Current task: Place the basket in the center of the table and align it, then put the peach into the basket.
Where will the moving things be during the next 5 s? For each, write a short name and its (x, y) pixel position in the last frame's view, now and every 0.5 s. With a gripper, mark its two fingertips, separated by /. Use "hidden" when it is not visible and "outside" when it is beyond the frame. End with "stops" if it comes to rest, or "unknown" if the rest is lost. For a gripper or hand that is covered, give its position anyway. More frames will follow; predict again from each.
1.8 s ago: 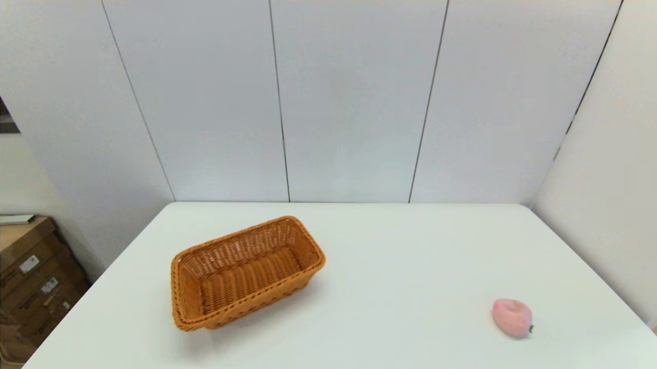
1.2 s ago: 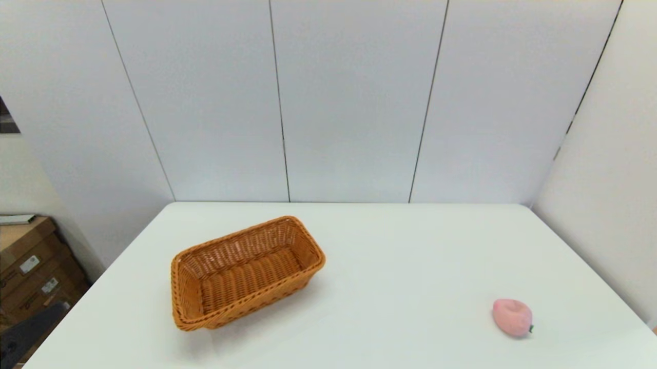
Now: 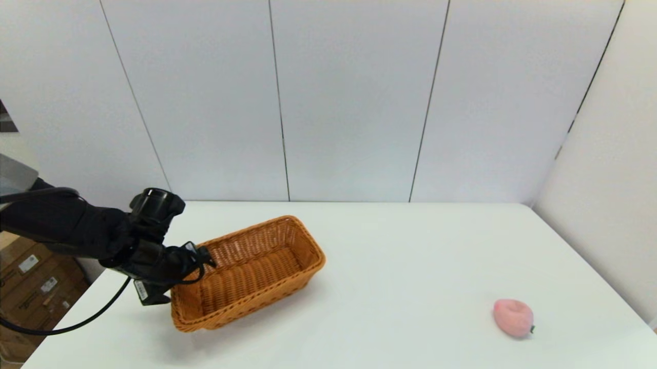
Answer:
brown wicker basket: (247, 273) (247, 273) (251, 270) (262, 260) (306, 249) (339, 257) (361, 282) (369, 306) (369, 316) (366, 316) (363, 314)
left gripper: (217, 266)/(177, 298) (226, 278)/(187, 307) (221, 289)/(198, 304) (219, 292)/(214, 297) (248, 275)/(243, 279) (276, 278)/(271, 282) (296, 298)/(290, 301) (301, 317)/(294, 320) (299, 326)/(293, 329) stops

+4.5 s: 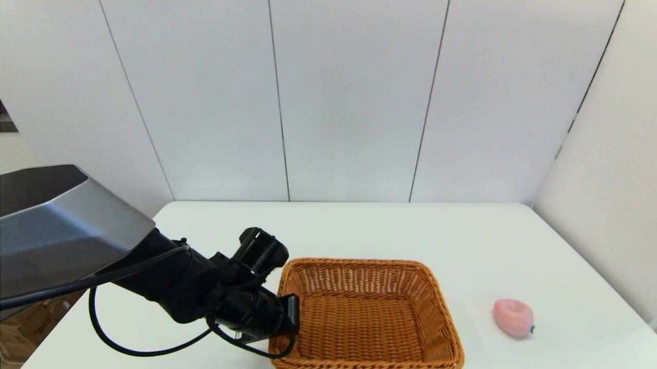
left gripper: (298, 327)/(292, 330) (297, 325)/(290, 329) (307, 319)/(278, 328) (300, 285)/(261, 293) (252, 209)/(212, 224) (96, 241)/(58, 266) outside outside outside outside outside

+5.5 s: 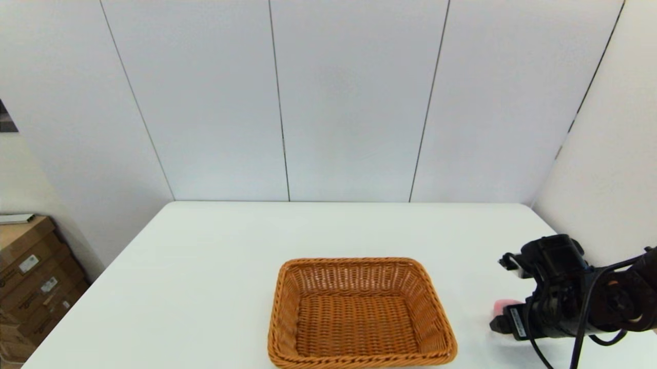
pink peach: (512, 318) (512, 316) (505, 301) (477, 283) (421, 294) (396, 300) (390, 324) (387, 334) stops
right gripper: (490, 325)/(529, 304) (498, 325)/(527, 308) (502, 308)/(520, 298) (478, 289)/(498, 281) (423, 303)/(444, 293) (415, 287)/(443, 275) (472, 247)/(520, 235) (586, 273)/(619, 259) outside outside outside

